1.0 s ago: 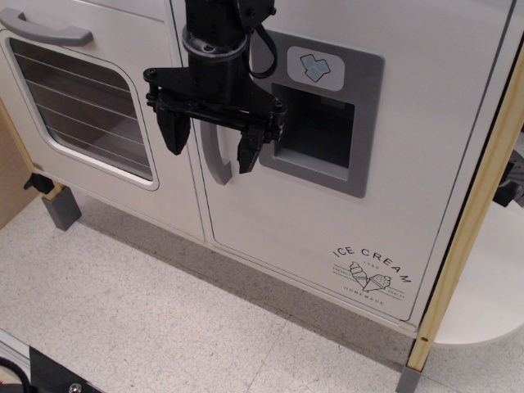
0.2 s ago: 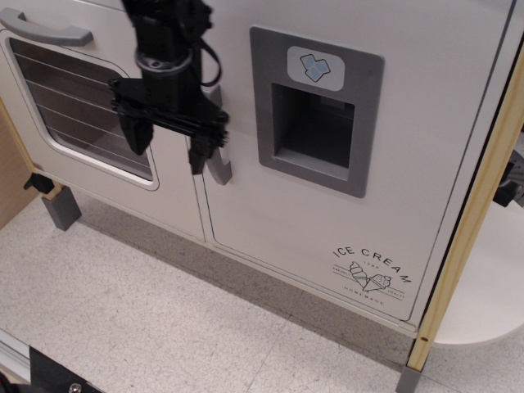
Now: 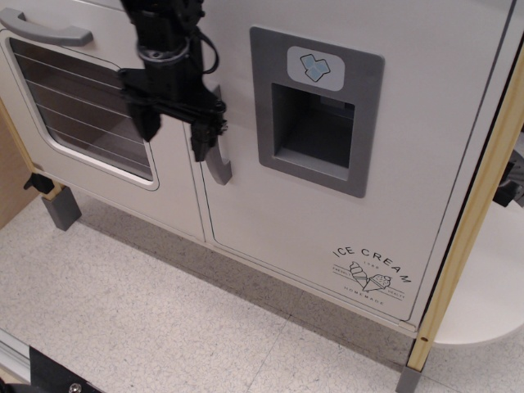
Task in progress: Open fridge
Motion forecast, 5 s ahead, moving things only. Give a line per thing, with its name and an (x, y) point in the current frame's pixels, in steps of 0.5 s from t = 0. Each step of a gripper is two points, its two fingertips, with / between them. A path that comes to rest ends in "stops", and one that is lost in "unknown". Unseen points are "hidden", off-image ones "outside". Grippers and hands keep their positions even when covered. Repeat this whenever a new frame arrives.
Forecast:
white toy fridge door: (329, 136) (329, 136) (329, 136) (329, 136) (322, 146) (317, 152) (319, 149) (319, 149) (319, 149) (313, 155) (300, 164)
black robot gripper: (148, 141)/(199, 161) (171, 141)/(219, 161) (193, 141)/(238, 161) (192, 143)/(214, 151) (176, 169)/(192, 175) (136, 179)/(165, 190) (72, 190)/(125, 205) (65, 152)/(119, 155) (88, 136)/(142, 135) (113, 148)/(166, 147) (99, 160)/(156, 162)

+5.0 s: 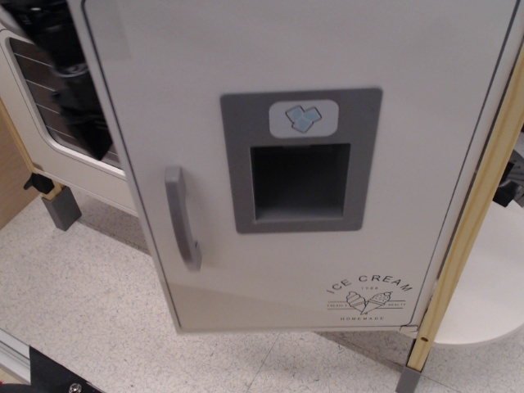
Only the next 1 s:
white toy fridge door: (300, 164) (292, 191) (309, 220)
black robot gripper: (99, 160)/(156, 162) (91, 203)/(150, 204) (102, 215)/(161, 219)

